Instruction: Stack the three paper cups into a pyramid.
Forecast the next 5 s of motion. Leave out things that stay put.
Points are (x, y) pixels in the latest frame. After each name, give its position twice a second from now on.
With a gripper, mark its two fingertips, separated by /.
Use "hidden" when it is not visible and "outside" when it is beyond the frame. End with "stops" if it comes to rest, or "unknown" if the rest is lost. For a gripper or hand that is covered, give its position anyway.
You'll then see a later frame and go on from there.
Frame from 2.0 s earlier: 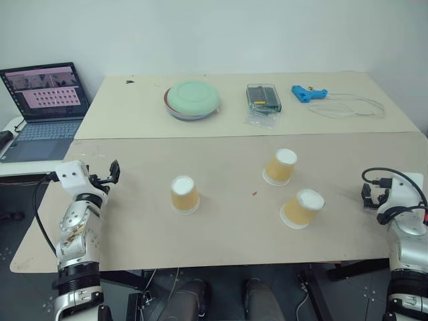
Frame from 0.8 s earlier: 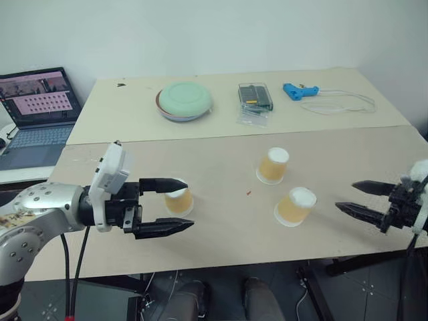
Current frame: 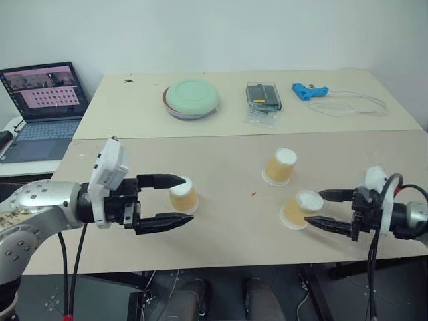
yellow paper cup: (301, 210) (300, 211) (298, 205) (235, 189) (222, 185) (215, 179) stops
yellow paper cup: (279, 167) (279, 167) (279, 167) (278, 167) hidden (267, 166) stops
yellow paper cup: (183, 196) (183, 196) (183, 196) (183, 196) (178, 197) (172, 198) stops
left gripper: (187, 181)/(194, 217) (187, 177)/(196, 213) (187, 175)/(197, 211) (186, 171)/(197, 206) (185, 171)/(196, 205) (184, 173)/(197, 206) (185, 173)/(197, 207) (182, 172)/(194, 204) (184, 168)/(195, 200) (181, 167)/(194, 198) (179, 165)/(193, 197)
right gripper: (304, 218)/(318, 193) (294, 214)/(306, 189) (293, 205)/(305, 185) (231, 191)/(237, 167) (216, 188)/(220, 166) (209, 180)/(213, 156) (215, 160)/(223, 131) (304, 164)/(332, 151) (274, 170)/(301, 156) (267, 163)/(291, 152) (261, 156)/(282, 148)

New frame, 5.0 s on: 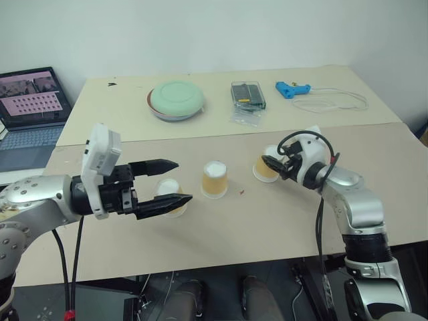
yellow paper cup: (215, 179) (215, 179) (213, 179) (211, 178) (203, 177) (203, 177) (206, 177) (208, 177) stops
yellow paper cup: (268, 164) (250, 164) (235, 194) (239, 181) (231, 179) (232, 178) (234, 178) (237, 179) stops
left gripper: (179, 165)/(193, 197) (179, 165)/(193, 196) (179, 162)/(194, 194) (177, 162)/(192, 194) (177, 162)/(192, 194) (177, 162)/(192, 194) (165, 144)/(187, 169) (131, 175)/(167, 184) (132, 191)/(164, 202) (153, 179)/(181, 191) (159, 174)/(186, 187)
right gripper: (261, 156)/(282, 148) (245, 159)/(260, 144) (231, 194)/(235, 173) (236, 181)/(241, 162) (225, 179)/(230, 159) (226, 181)/(231, 158) (235, 149)/(243, 121) (245, 160)/(257, 134) (245, 160)/(257, 134) (249, 161)/(263, 134) (251, 181)/(261, 156)

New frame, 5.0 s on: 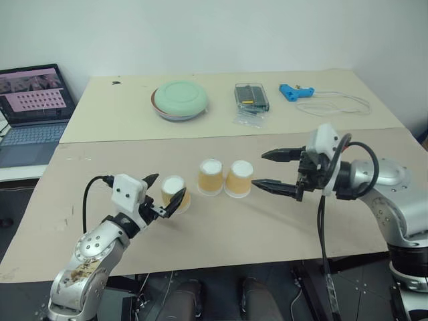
yellow paper cup: (175, 195) (175, 195) (175, 193) (184, 166) (196, 133) (208, 122) (226, 142) (227, 149) (230, 150) stops
left gripper: (159, 174)/(186, 187) (159, 175)/(186, 188) (165, 178)/(182, 187) (174, 146)/(189, 156) (186, 108)/(198, 119) (201, 95)/(210, 108) (229, 117)/(233, 132) (230, 124)/(234, 140) (233, 123)/(236, 140) (218, 118)/(223, 137) (150, 134)/(166, 141)
right gripper: (251, 181)/(261, 156) (253, 181)/(263, 157) (253, 181)/(263, 156) (253, 179)/(264, 154) (252, 176)/(265, 152) (252, 175)/(267, 153) (254, 177)/(270, 154) (257, 177)/(272, 155) (259, 176)/(275, 153) (263, 174)/(279, 153) (285, 167)/(305, 153)

